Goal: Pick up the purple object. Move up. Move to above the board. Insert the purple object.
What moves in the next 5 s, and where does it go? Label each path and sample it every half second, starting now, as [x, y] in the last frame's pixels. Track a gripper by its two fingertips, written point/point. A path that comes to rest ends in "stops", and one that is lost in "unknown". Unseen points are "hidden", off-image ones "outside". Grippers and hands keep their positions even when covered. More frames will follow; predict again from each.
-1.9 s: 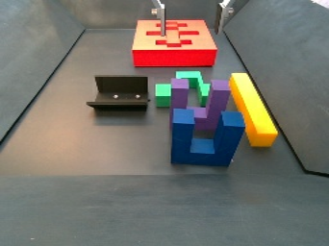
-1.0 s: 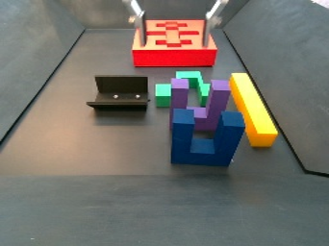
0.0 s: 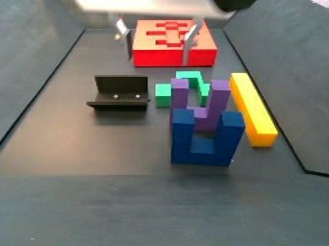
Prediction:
purple U-shaped block: [199, 105] [199, 105] [199, 105] [196, 105] [193, 105] [192, 104] [191, 102] [194, 81] [199, 46] [202, 18] hidden
gripper: [129, 59]/[179, 63] [134, 71]/[182, 75] [153, 75]/[199, 80] [146, 89]/[191, 93] [162, 95]/[182, 97] [160, 92]/[179, 94] [160, 91]/[179, 93] [158, 90]/[178, 92] [156, 53]/[180, 55] outside outside

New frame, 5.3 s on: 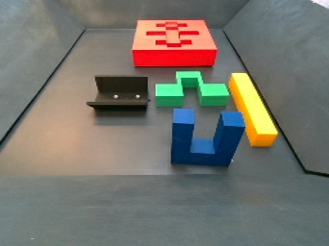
purple U-shaped block: hidden hidden hidden hidden hidden [165, 3] [164, 6] [166, 8] [170, 10] [173, 12] [172, 14]
gripper: outside outside outside outside outside outside outside outside outside [154, 1]/[166, 0] [153, 3]/[164, 2]

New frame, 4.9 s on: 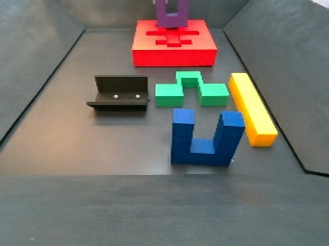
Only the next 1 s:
purple U-shaped block: [172, 13] [171, 17] [171, 21]
gripper: [153, 2]/[165, 1] [153, 8]/[164, 7] [153, 16]/[164, 15]

